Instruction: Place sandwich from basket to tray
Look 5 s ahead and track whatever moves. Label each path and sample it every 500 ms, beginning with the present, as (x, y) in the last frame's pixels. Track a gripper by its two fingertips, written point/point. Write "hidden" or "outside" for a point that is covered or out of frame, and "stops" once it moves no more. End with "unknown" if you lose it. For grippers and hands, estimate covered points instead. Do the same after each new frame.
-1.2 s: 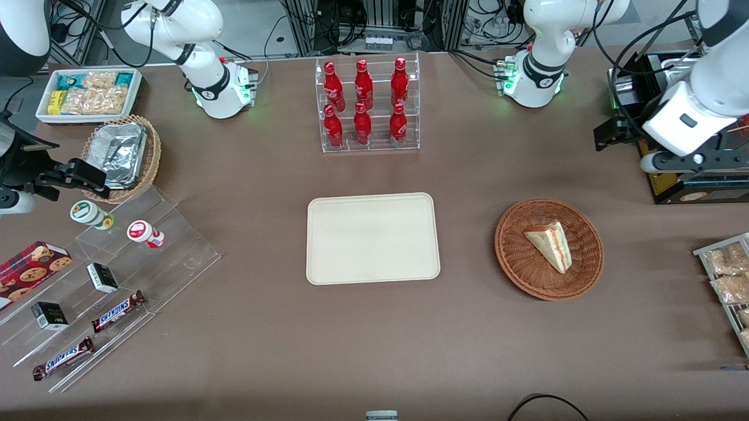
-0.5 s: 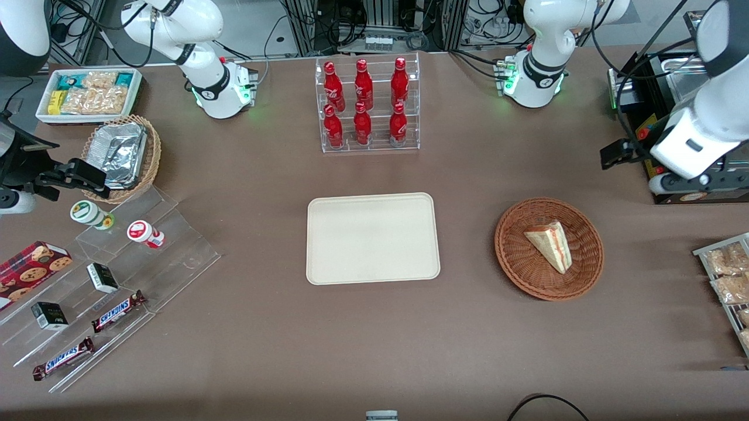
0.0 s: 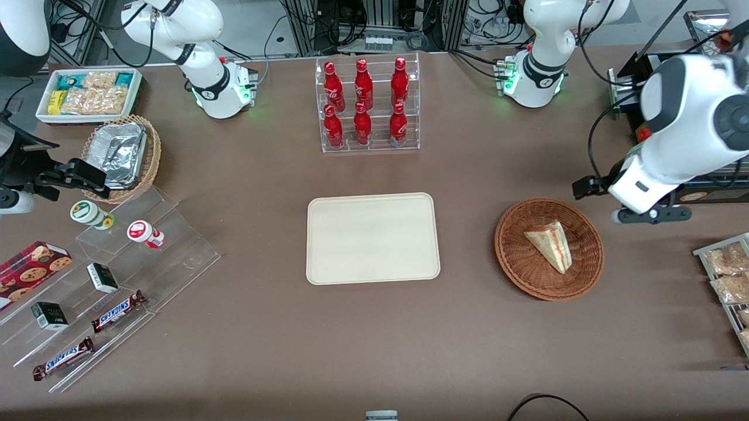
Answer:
triangular sandwich: (551, 246) (551, 246) (551, 246) (551, 246) (551, 246) (552, 246) (543, 240) (501, 235) (442, 232) (394, 228) (374, 231)
gripper: (578, 195)/(618, 193) (561, 211)/(597, 209) (559, 226)/(588, 211) (551, 236)/(575, 216) (543, 242)/(566, 223) (541, 240)/(556, 228) (543, 226)/(550, 221) (505, 218)/(511, 216) (439, 214)/(445, 212) (385, 211)/(391, 210) (369, 215)/(374, 214)

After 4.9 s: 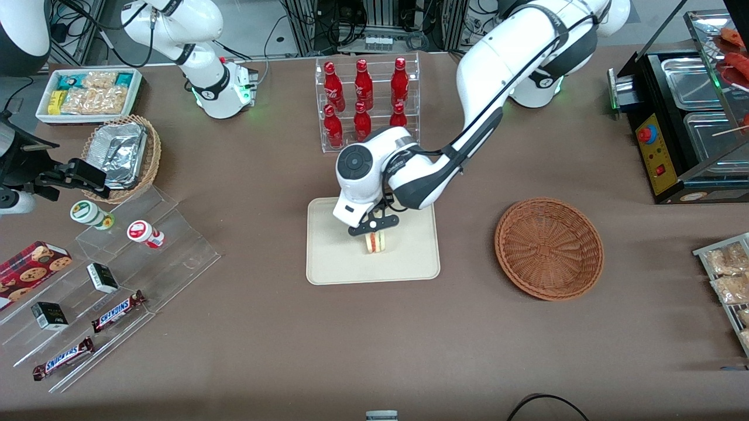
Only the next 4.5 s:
gripper: (369, 214)/(374, 213) (371, 221)/(377, 219) (372, 224)/(377, 223) (365, 227)/(384, 221) (357, 225)/(387, 214) (370, 226)/(402, 216) (423, 227)/(460, 220) (493, 218)/(534, 219) (533, 200)/(575, 206) (589, 176)/(633, 186)

